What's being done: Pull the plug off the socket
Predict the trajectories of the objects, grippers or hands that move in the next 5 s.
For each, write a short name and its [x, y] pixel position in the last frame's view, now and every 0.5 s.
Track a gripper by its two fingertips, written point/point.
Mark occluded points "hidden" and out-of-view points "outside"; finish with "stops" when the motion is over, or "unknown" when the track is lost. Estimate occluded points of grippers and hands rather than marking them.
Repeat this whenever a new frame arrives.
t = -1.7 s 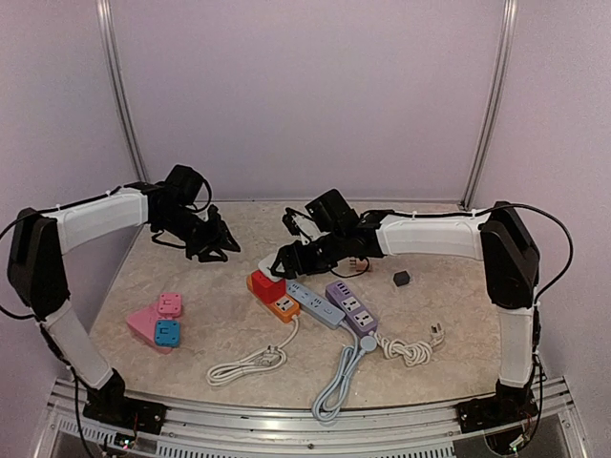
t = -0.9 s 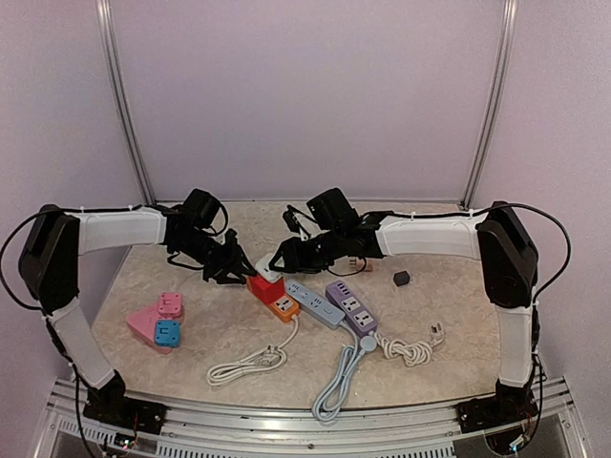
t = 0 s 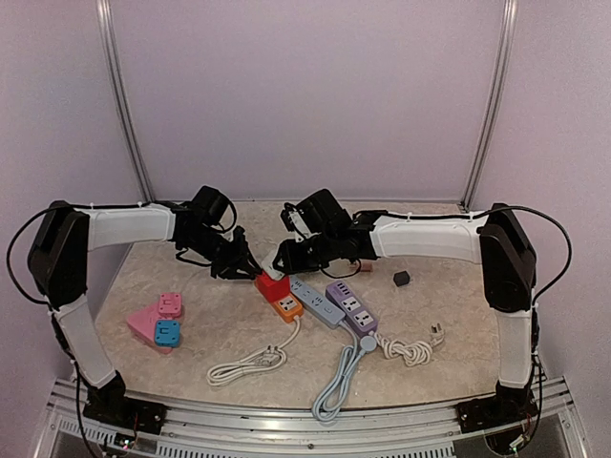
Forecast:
white plug adapter: [273, 266] [276, 266] [279, 266] [282, 266] [286, 266] [289, 265] [293, 264] [289, 248] [298, 229] [376, 224] [408, 253]
red cube adapter: [272, 286] [275, 285] [277, 285] [279, 285] [281, 285] [285, 284] [289, 284] stops
orange power strip: [278, 297] [281, 297] [283, 297] [284, 297] [286, 297] [289, 297] stops
robot's left gripper: [256, 277]/[261, 273] [260, 277]/[265, 273] [262, 276]/[267, 273] [263, 276]/[268, 273] [265, 276]/[271, 273] [268, 276]/[273, 273] [272, 276]/[278, 273] [274, 276]/[279, 273] [273, 275]/[279, 272] [265, 276]/[273, 273] [261, 269]/[271, 265]
robot's right gripper: [273, 266]/[285, 266] [265, 265]/[276, 264] [273, 268]/[285, 267] [278, 269]/[283, 269] [281, 267]/[285, 268] [284, 267]/[288, 268] [288, 267]/[291, 269] [285, 254]/[288, 256] [292, 233]/[294, 235] [371, 229]/[375, 230] [421, 257]/[426, 257]

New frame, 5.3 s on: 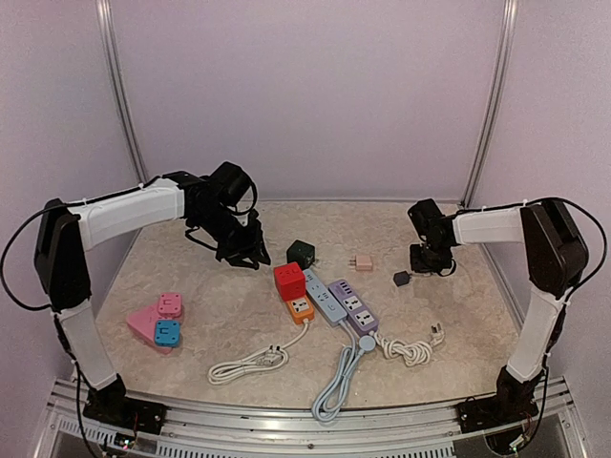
red cube adapter: [290, 281] [290, 281] [290, 281] [290, 282] [290, 282] [288, 283] [275, 287] [268, 289] [268, 289] [267, 288] [266, 284]
orange power strip: [294, 297] [294, 297] [294, 297] [294, 297] [294, 297] [293, 296] [280, 297] [273, 300] [272, 300] [271, 298] [269, 295]
robot's left gripper: [260, 267]/[270, 263] [258, 269]/[274, 263] [262, 261]/[294, 257] [275, 266]/[304, 275] [279, 268]/[302, 283] [282, 273]/[299, 285] [265, 278]/[285, 288] [258, 283]/[279, 290] [258, 283]/[279, 290] [258, 278]/[279, 286] [256, 274]/[277, 283]
robot's right gripper: [423, 267]/[428, 267] [415, 269]/[430, 268] [397, 255]/[415, 256] [366, 258]/[385, 259] [366, 265]/[384, 266] [365, 265]/[384, 266] [330, 267]/[345, 268] [297, 290]/[297, 290] [287, 301]/[287, 301] [283, 298]/[283, 298] [280, 295]/[280, 295]

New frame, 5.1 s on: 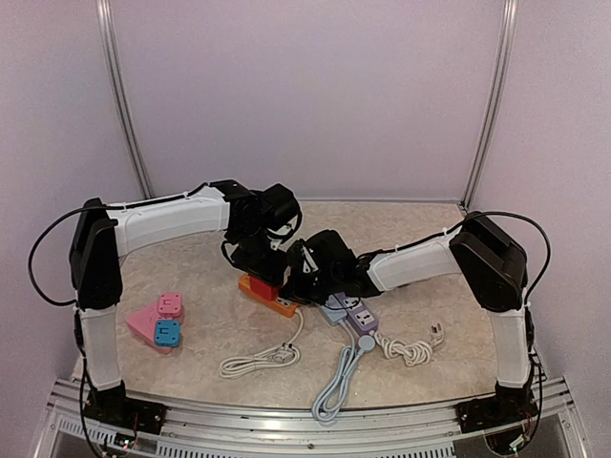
red cube adapter: [265, 283] [276, 263] [249, 243] [256, 247] [261, 252] [263, 255] [264, 255] [263, 255] [261, 256] stops
robot's left gripper: [257, 273]/[278, 284] [263, 254]/[285, 262] [232, 243]/[252, 238] [246, 249]/[262, 240] [255, 252]/[269, 241] [253, 258]/[271, 245] [240, 254]/[267, 239] [255, 242]/[276, 238] [251, 250]/[263, 248] [239, 257]/[255, 252] [182, 266]/[206, 254]
robot's right gripper: [280, 296]/[280, 296] [280, 297]/[280, 297] [291, 282]/[291, 282] [318, 245]/[318, 245] [330, 255]/[331, 255] [331, 255]/[332, 255] [329, 256]/[334, 257] [328, 261]/[333, 261] [328, 261]/[333, 261] [327, 263]/[332, 263] [321, 272]/[326, 272]

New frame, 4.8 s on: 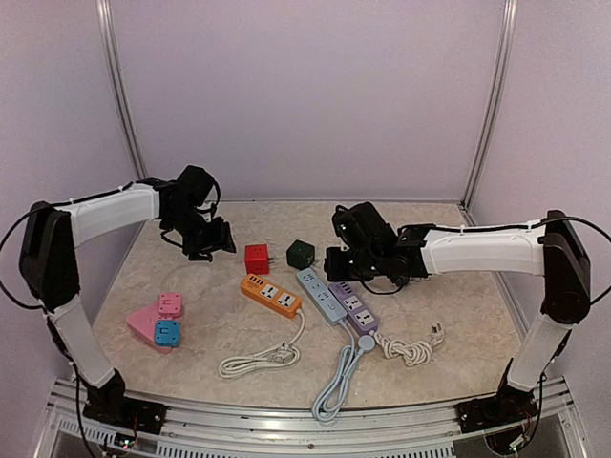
pink triangular socket: [154, 326] [154, 326] [154, 326] [158, 326] [181, 325] [204, 330] stops
pink plug adapter: [170, 304] [170, 304] [170, 304] [174, 304] [199, 304] [223, 309] [223, 309] [223, 309] [221, 309] [219, 307] [217, 306]
blue plug adapter: [167, 333] [167, 333] [167, 333] [171, 333] [194, 333] [218, 339] [218, 339] [218, 339] [223, 339] [227, 337] [228, 336]
robot's left gripper: [212, 258]/[234, 250] [121, 299]/[146, 274] [116, 334]/[122, 314] [127, 332]/[130, 313] [162, 327]/[168, 309] [166, 325]/[177, 301] [165, 315]/[181, 283] [176, 312]/[193, 282] [186, 317]/[204, 287] [189, 309]/[208, 281] [191, 303]/[203, 287]
robot's right gripper: [324, 269]/[329, 269] [315, 273]/[320, 273] [316, 275]/[321, 274] [317, 274]/[322, 273] [315, 272]/[320, 272] [290, 276]/[296, 276] [238, 297]/[251, 298] [225, 306]/[240, 310] [216, 308]/[230, 313] [215, 305]/[228, 308] [211, 301]/[222, 305]

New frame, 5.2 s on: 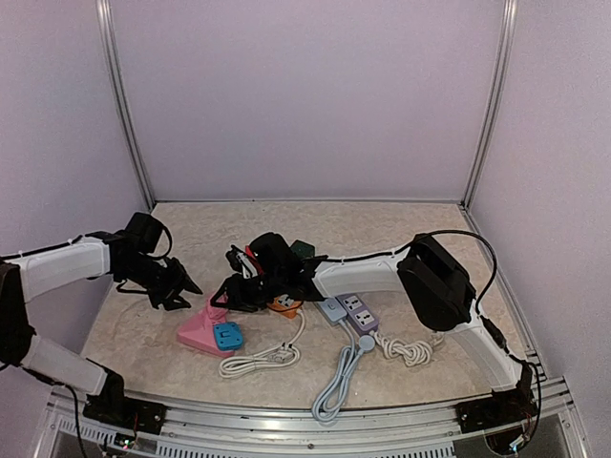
pink plug adapter: [218, 306] [219, 306] [219, 306] [219, 305] [219, 304] [220, 305] [220, 305] [221, 305] [221, 305] [222, 304] [231, 292]
robot's left gripper: [190, 304]/[201, 292] [193, 317]/[199, 310] [193, 316]/[196, 312] [199, 319]/[202, 315] [203, 319]/[204, 317] [204, 319]/[205, 317] [207, 317]/[208, 316] stops
robot's right gripper: [213, 304]/[222, 307] [221, 308]/[228, 310] [218, 299]/[226, 303] [217, 300]/[224, 303] [218, 299]/[221, 301] [220, 300]/[222, 302] [220, 299]/[223, 302] [220, 299]/[223, 302] [221, 299]/[224, 301] [222, 298]/[225, 301] [218, 256]/[220, 259]

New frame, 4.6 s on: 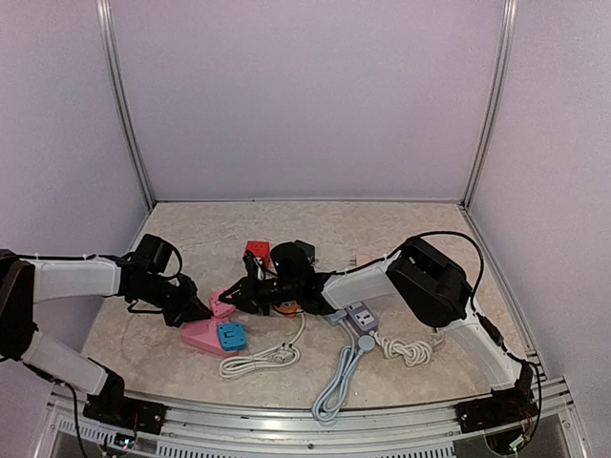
orange power strip: [272, 296] [272, 296] [272, 296] [273, 296] [278, 294] [288, 290] [293, 288] [294, 287] [294, 287] [294, 287] hidden
pink plug adapter: [222, 303] [233, 290] [243, 280] [250, 289] [260, 293] [274, 294] [276, 294] [268, 297] [256, 304] hidden [248, 304]
robot's left gripper: [209, 316]/[210, 314] [208, 314]/[209, 313] [206, 288]/[209, 285] [203, 289]/[205, 287] [202, 293]/[204, 290] [201, 296]/[204, 293] [201, 296]/[204, 293] [202, 296]/[204, 293] [202, 296]/[204, 294] [199, 304]/[202, 301] [195, 317]/[198, 314]
robot's right gripper: [222, 297]/[225, 299] [219, 257]/[221, 260] [244, 277]/[248, 278] [244, 285]/[248, 285] [252, 298]/[256, 297] [268, 290]/[273, 289] [267, 285]/[280, 280] [252, 291]/[267, 286] [238, 295]/[252, 291] [232, 301]/[247, 297] [236, 330]/[256, 324]

